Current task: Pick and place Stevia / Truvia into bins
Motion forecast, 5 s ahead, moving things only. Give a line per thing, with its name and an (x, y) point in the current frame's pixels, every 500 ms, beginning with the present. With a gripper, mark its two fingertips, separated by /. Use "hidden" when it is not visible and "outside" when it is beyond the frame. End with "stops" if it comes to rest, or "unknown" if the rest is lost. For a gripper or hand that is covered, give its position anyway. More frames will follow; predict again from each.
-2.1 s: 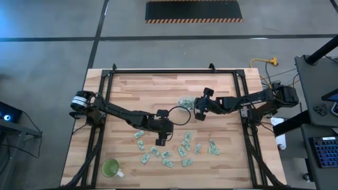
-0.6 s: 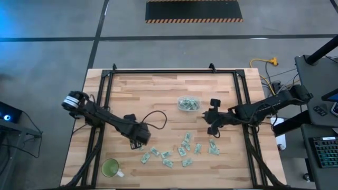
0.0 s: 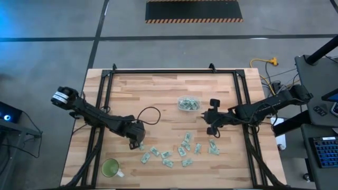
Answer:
green sweetener packet: hidden hidden hidden (164, 117) (180, 105) (185, 101) stops
robot's left gripper: (138, 132)/(139, 137) (136, 132)/(137, 137) (141, 135)/(141, 135) (163, 117)/(163, 117) (177, 106)/(177, 106) (182, 100)/(182, 100) (181, 101)/(181, 101) (181, 97)/(183, 103) (173, 109)/(174, 116) (166, 114)/(167, 121) (165, 115)/(166, 122)
robot's right gripper: (201, 116)/(202, 114) (201, 116)/(201, 114) (201, 116)/(201, 114) (201, 116)/(201, 114) (201, 116)/(201, 114) (201, 116)/(201, 115) (201, 116)/(201, 115) (201, 117)/(201, 116) (211, 138)/(211, 136) (212, 139)/(212, 138) (211, 142)/(211, 140)

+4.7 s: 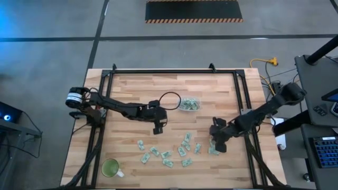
robot's right gripper: (212, 139)/(212, 138) (211, 142)/(211, 140) (211, 143)/(211, 141) (210, 148)/(209, 147) (210, 141)/(210, 140) (208, 125)/(208, 124) (211, 129)/(212, 126) (210, 129)/(212, 124) (211, 129)/(212, 126) stops

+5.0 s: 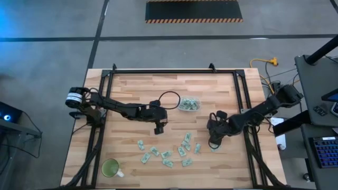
robot's left gripper: (167, 115)/(168, 121) (167, 115)/(168, 121) (167, 115)/(168, 122) (166, 115)/(167, 122) (166, 115)/(167, 122) (167, 120)/(167, 127) (162, 138)/(161, 145) (140, 140)/(141, 147) (141, 141)/(141, 148) stops
robot's right gripper: (211, 128)/(211, 128) (201, 115)/(201, 115) (193, 97)/(193, 97) (192, 102)/(192, 102) (193, 103)/(194, 101) (195, 106)/(197, 101) (203, 121)/(203, 117) (200, 122)/(200, 118) stops

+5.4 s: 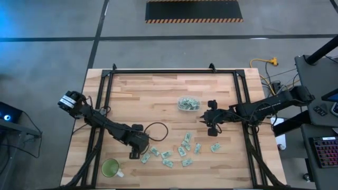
green sweetener packet: hidden hidden hidden (174, 120) (187, 105) (192, 103) stops
robot's left gripper: (143, 143)/(142, 148) (144, 145)/(144, 147) (154, 137)/(153, 139) (174, 117)/(174, 119) (185, 102)/(185, 104) (192, 102)/(192, 104) (189, 97)/(190, 105) (175, 111)/(174, 120) (165, 121)/(165, 130) stops
robot's right gripper: (200, 121)/(200, 118) (200, 121)/(200, 118) (200, 121)/(200, 118) (200, 121)/(200, 119) (201, 121)/(201, 119) (201, 121)/(201, 119) (202, 123)/(202, 121) (210, 142)/(210, 140) (216, 148)/(215, 146) (216, 149)/(216, 147) (215, 145)/(215, 145)

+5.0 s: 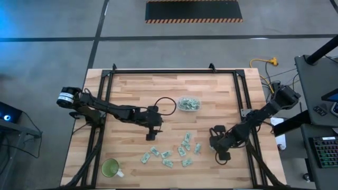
green sweetener packet: (215, 147) (213, 145) hidden (191, 101) (189, 102) stops
robot's left gripper: (163, 122)/(163, 130) (163, 122)/(163, 130) (164, 122)/(163, 130) (164, 122)/(163, 130) (163, 122)/(163, 130) (163, 122)/(163, 130) (163, 123)/(162, 131) (159, 140)/(156, 148) (158, 144)/(155, 152) (158, 146)/(154, 154) (156, 148)/(154, 154)
robot's right gripper: (215, 145)/(215, 145) (211, 142)/(211, 142) (201, 113)/(201, 113) (193, 101)/(193, 101) (192, 99)/(192, 99) (191, 101)/(191, 101) (190, 102)/(191, 98) (193, 121)/(193, 117) (196, 126)/(195, 123) stops

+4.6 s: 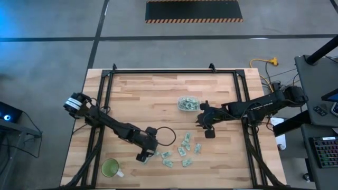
green sweetener packet: (155, 151) (155, 151) (158, 148) (164, 141) (178, 119) (186, 101) (191, 101) stops
robot's left gripper: (157, 146)/(154, 154) (156, 148)/(154, 154) (156, 148)/(155, 151) (163, 140)/(163, 141) (176, 116)/(176, 117) (185, 101)/(186, 102) (187, 98)/(188, 100) (183, 101)/(184, 106) (167, 120)/(166, 127) (158, 125)/(157, 132) (157, 126)/(157, 133)
robot's right gripper: (196, 125)/(196, 123) (196, 125)/(196, 123) (196, 125)/(196, 123) (196, 125)/(196, 123) (195, 125)/(195, 123) (195, 125)/(195, 124) (196, 125)/(196, 124) (196, 126)/(195, 125) (189, 134)/(189, 133) (187, 138)/(184, 133) (189, 137)/(187, 131)

